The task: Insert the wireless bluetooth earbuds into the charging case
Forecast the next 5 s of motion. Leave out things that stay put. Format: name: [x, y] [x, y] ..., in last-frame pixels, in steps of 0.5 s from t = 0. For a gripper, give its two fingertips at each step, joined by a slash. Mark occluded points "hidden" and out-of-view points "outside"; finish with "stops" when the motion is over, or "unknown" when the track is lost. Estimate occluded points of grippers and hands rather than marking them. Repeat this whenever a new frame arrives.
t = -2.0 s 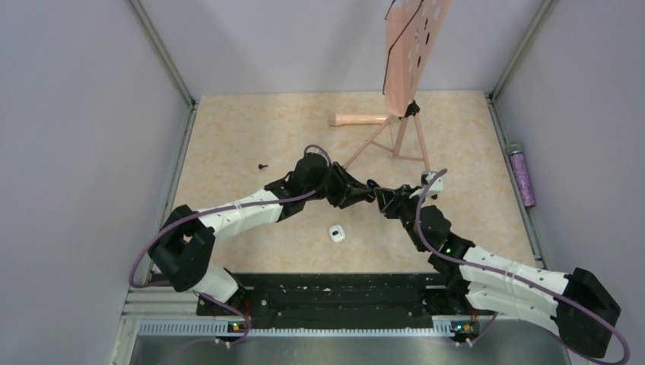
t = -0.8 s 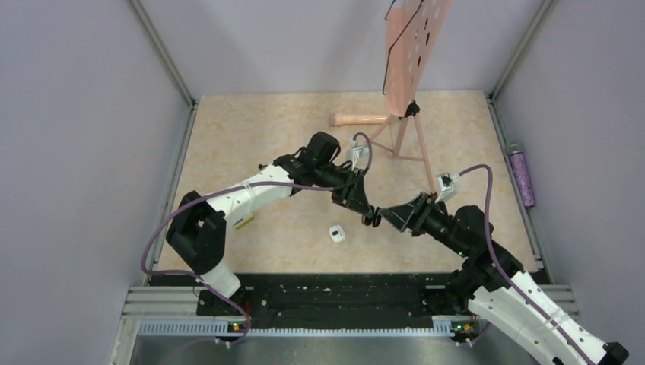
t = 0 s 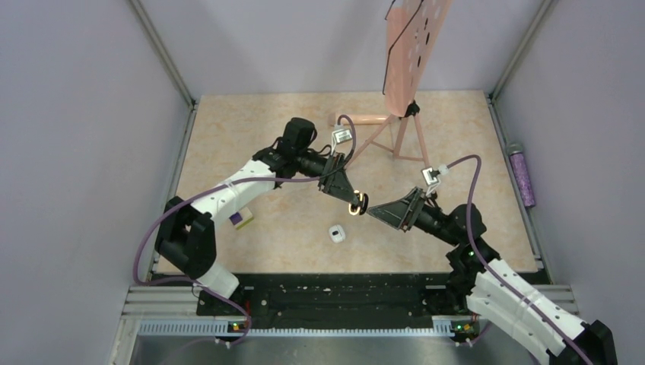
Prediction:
robot's right gripper: [369, 208]/[370, 208] [365, 204]/[365, 204] [364, 202]/[364, 202] stops

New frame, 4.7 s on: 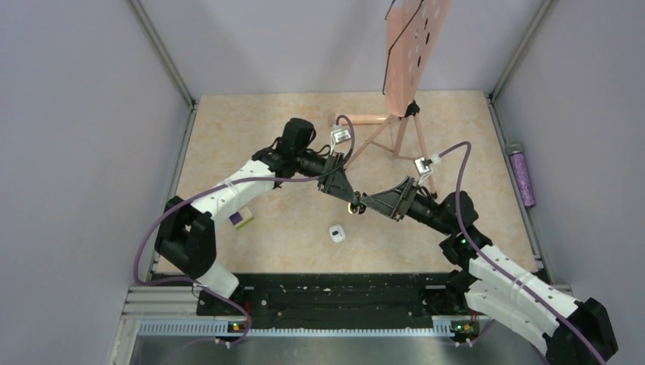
black charging case: [357, 203] [357, 202] [358, 202] [358, 202] [362, 207] [364, 211] [363, 213] stops
robot's left gripper: [357, 200]/[358, 201] [357, 200]/[358, 200] [357, 200]/[358, 200] [357, 199]/[359, 200] [344, 190]/[350, 191] [267, 166]/[291, 157] [254, 191]/[271, 179] [267, 191]/[275, 182] [269, 188]/[274, 183] [273, 182]/[278, 178] [276, 176]/[290, 170]
robot's right gripper: [362, 198]/[363, 199] [362, 199]/[363, 200] [362, 199]/[363, 200] [363, 200]/[363, 200] [368, 203]/[368, 204] [369, 206]/[370, 207] [368, 209]/[369, 210] stops

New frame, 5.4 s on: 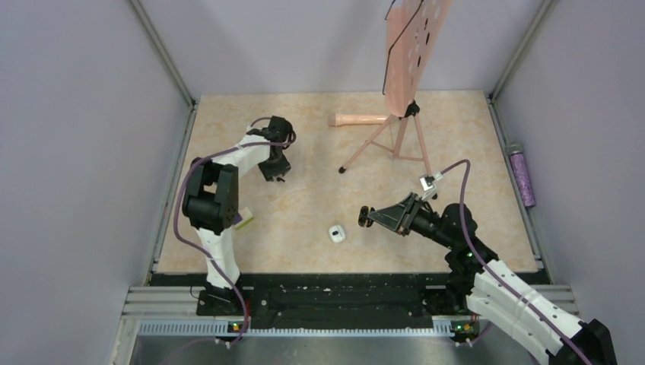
black earbud: [280, 180] [281, 180] [285, 181] [298, 187] [298, 187] [298, 187] [299, 187] [305, 192] [312, 194] [313, 193] [315, 188]
robot's left gripper: [272, 179]/[281, 174] [274, 180]/[280, 177] [282, 179]/[285, 177] [294, 188]/[301, 188] [286, 187]/[302, 186] [289, 183]/[300, 179] [293, 186]/[299, 184] [305, 189]/[308, 189] [311, 188]/[315, 188] [308, 191]/[312, 191] [313, 181]/[317, 182]

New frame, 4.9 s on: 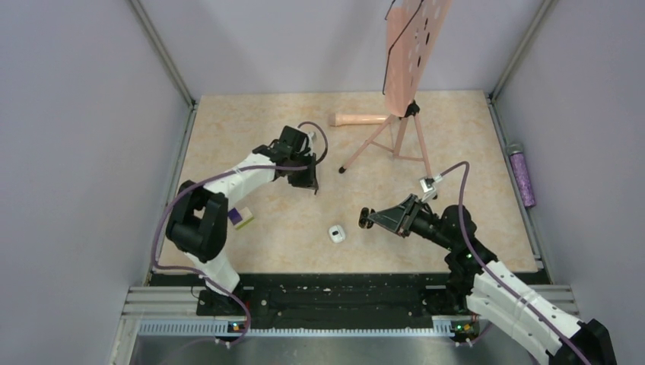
black charging case: [366, 218] [354, 220] [343, 210] [341, 202] [340, 198] [341, 193] [343, 190] stops
black earbud: [315, 192] [313, 167] [326, 171] [330, 174] [331, 178] [334, 179] [338, 178] [340, 177] [341, 176] [343, 178] [345, 180]
robot's left gripper: [313, 186]/[317, 186] [310, 160]/[314, 161] [324, 163]/[327, 164] [328, 165]/[331, 167] [328, 174]/[331, 176] [330, 173]/[332, 175] [334, 171]/[337, 173] [336, 171]/[339, 173] [336, 171]/[340, 172] stops
robot's right gripper: [370, 215]/[371, 216] [358, 217]/[358, 218] [347, 205]/[347, 207] [346, 196]/[346, 198] [345, 192]/[345, 194] [346, 189]/[346, 192] [349, 184]/[349, 187] stops

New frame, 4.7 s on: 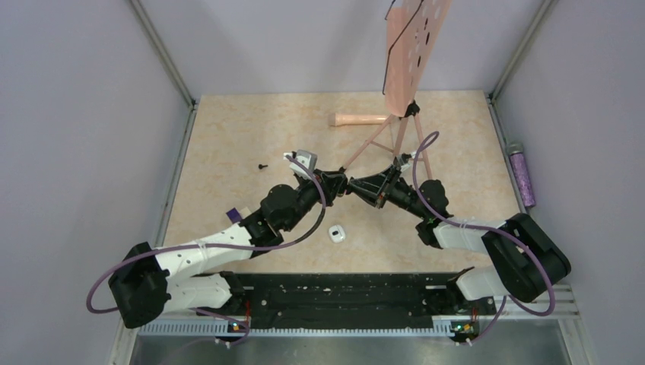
black charging case: [345, 186] [345, 185] [345, 185] [345, 185] [345, 185] [345, 185] [345, 186] [345, 187] [345, 188] [345, 190] [347, 198]
robot's left gripper: [341, 173]/[344, 174] [342, 171]/[345, 173] [341, 171]/[344, 173] [342, 171]/[345, 173] [342, 172]/[346, 174] [342, 174]/[345, 176] [340, 177]/[348, 182] [338, 180]/[347, 186] [331, 179]/[348, 189] [320, 166]/[344, 175] [288, 164]/[311, 163]
robot's right gripper: [351, 182]/[350, 184] [351, 180]/[350, 183] [351, 180]/[350, 183] [350, 181]/[350, 184] [350, 181]/[350, 183] [350, 181]/[349, 184] [350, 181]/[349, 183] [350, 182]/[349, 184] [350, 182]/[350, 185] [350, 183]/[350, 186] [353, 195]/[353, 196]

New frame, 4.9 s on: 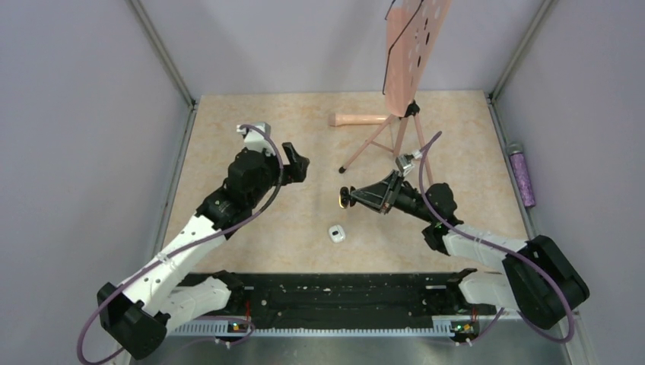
robot's left gripper: [282, 161]/[308, 160] [316, 180]/[329, 181] [278, 166]/[293, 160] [255, 181]/[267, 172] [260, 172]/[268, 161] [257, 169]/[262, 160] [259, 165]/[262, 160] [262, 159]/[268, 153] stops

